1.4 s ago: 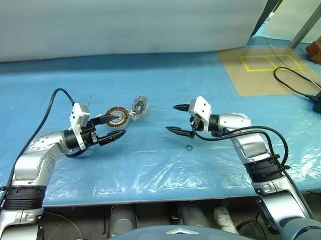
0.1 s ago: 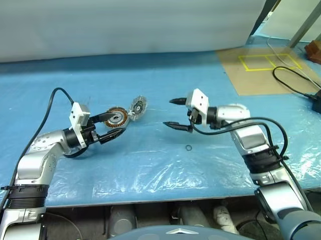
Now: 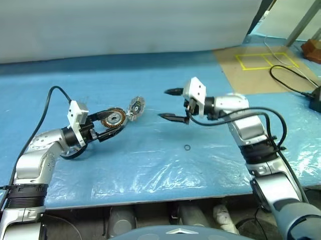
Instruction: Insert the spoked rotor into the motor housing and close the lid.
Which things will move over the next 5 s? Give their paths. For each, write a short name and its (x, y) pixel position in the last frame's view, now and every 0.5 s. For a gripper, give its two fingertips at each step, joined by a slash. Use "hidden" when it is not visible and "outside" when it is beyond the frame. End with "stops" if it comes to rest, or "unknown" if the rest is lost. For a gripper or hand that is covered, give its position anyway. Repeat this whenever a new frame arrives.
motor housing with copper coils: (114, 119) (114, 119) (114, 119) (114, 119) (113, 119) (113, 119) (114, 118) (114, 118) (127, 134) (132, 134) (135, 138)
round gray motor lid: (136, 108) (137, 108) (137, 109) (137, 109) hidden hidden hidden hidden (141, 112) (144, 110) (138, 111)
left gripper: (114, 111)/(125, 126) (98, 114)/(112, 127) (82, 118)/(99, 128) (73, 123)/(92, 132) (76, 125)/(95, 133) (87, 123)/(105, 131) (89, 123)/(107, 131) (94, 121)/(111, 130) (96, 118)/(113, 127) (102, 116)/(118, 125) (104, 115)/(120, 125)
right gripper: (164, 92)/(157, 115) (145, 102)/(144, 119) (125, 112)/(131, 123) (115, 118)/(125, 125) (116, 119)/(126, 128) (114, 119)/(123, 127) (115, 118)/(124, 125) (115, 118)/(125, 125) (130, 131)/(140, 137) (142, 129)/(147, 134) (138, 128)/(152, 132)

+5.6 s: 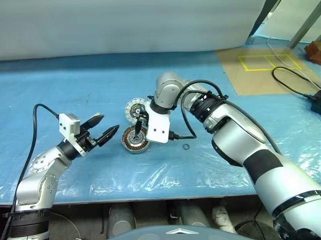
motor housing with copper coils: (136, 140) (135, 140) (135, 140) (136, 139) (142, 139) (140, 148) (144, 145) (144, 148) (144, 151) (145, 151) (148, 151)
round gray motor lid: (137, 111) (138, 111) (138, 111) (138, 110) (140, 111) (139, 118) (143, 116) (143, 119) (142, 121) (143, 121) (147, 121)
left gripper: (104, 116)/(119, 125) (105, 116)/(120, 125) (105, 116)/(120, 126) (107, 116)/(122, 126) (109, 115)/(124, 125) (109, 117)/(123, 126) (109, 115)/(124, 125) (110, 115)/(125, 125) (111, 114)/(125, 125) (112, 113)/(126, 124) (121, 121)/(134, 136)
right gripper: (136, 136)/(153, 140) (133, 137)/(151, 142) (137, 139)/(149, 142) (137, 138)/(147, 142) (144, 139)/(154, 142) (143, 146)/(152, 150) (147, 143)/(156, 148) (147, 146)/(156, 150) (145, 147)/(158, 151) (144, 136)/(166, 143) (160, 118)/(165, 140)

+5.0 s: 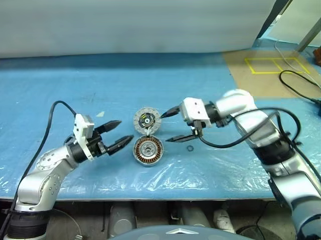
small dark washer ring: (190, 148) (190, 149) (190, 149) (190, 149) (190, 149) (190, 146) (187, 142) (172, 139) (162, 139) (152, 146) (149, 151)
left gripper: (121, 121)/(134, 136) (138, 128)/(147, 146) (138, 132)/(146, 151) (138, 132)/(147, 150) (140, 132)/(149, 151) (140, 132)/(149, 151) (139, 134)/(147, 153) (135, 142)/(141, 165) (125, 147)/(132, 171) (123, 155)/(131, 181) (122, 153)/(130, 179)
right gripper: (160, 118)/(165, 140) (190, 133)/(184, 151) (193, 142)/(187, 160) (194, 144)/(188, 161) (193, 144)/(188, 156) (191, 143)/(188, 150) (187, 139)/(185, 146) (173, 135)/(172, 143) (162, 135)/(163, 143) (151, 143)/(154, 149) (148, 148)/(152, 154)

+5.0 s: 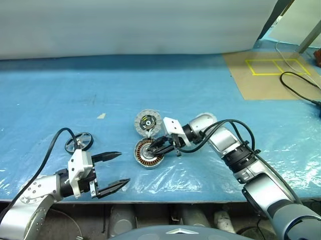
left gripper: (122, 153)/(130, 179) (123, 151)/(132, 177) (125, 151)/(134, 177) (124, 151)/(134, 176) (124, 151)/(133, 176) (125, 151)/(134, 176) (126, 151)/(134, 176) (126, 151)/(135, 176) (125, 152)/(134, 177) (125, 150)/(134, 175) (126, 149)/(135, 174)

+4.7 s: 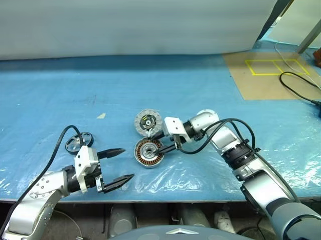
spoked rotor with black rim: (79, 143) (79, 143) (79, 143) (79, 143) (79, 143) (80, 142) (82, 141) (84, 140) stops
left gripper: (125, 149)/(135, 174) (126, 149)/(135, 174) (126, 149)/(136, 173) (121, 146)/(132, 168) (105, 135)/(117, 154) (75, 111)/(83, 134) (80, 116)/(79, 139) (79, 125)/(77, 138) (85, 130)/(84, 141) (87, 132)/(86, 142) (87, 133)/(86, 143)
right gripper: (149, 139)/(154, 153) (148, 143)/(152, 153) (147, 148)/(149, 152) (151, 142)/(152, 145) (160, 127)/(160, 129) (158, 127)/(159, 129) (173, 141)/(173, 142) (170, 135)/(171, 138) (170, 134)/(170, 136) (171, 136)/(171, 138) (173, 137)/(173, 140)

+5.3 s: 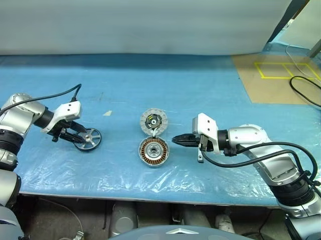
spoked rotor with black rim: (88, 140) (88, 140) (87, 140) (86, 140) (86, 140) (86, 140) (87, 140) (88, 141) (94, 140) (123, 134) (140, 141)
left gripper: (87, 132)/(86, 142) (87, 135)/(86, 145) (90, 134)/(89, 144) (90, 134)/(89, 144) (89, 134)/(89, 144) (87, 134)/(87, 144) (90, 134)/(88, 144) (88, 134)/(86, 143) (94, 134)/(92, 143) (123, 128)/(121, 138) (139, 134)/(137, 145)
right gripper: (172, 139)/(172, 141) (171, 140)/(172, 142) (171, 141)/(171, 143) (170, 139)/(170, 142) (170, 138)/(170, 140) (170, 138)/(170, 140) (170, 138)/(170, 140) (171, 137)/(171, 140) (171, 137)/(171, 140) (174, 131)/(174, 133) (176, 132)/(177, 134)

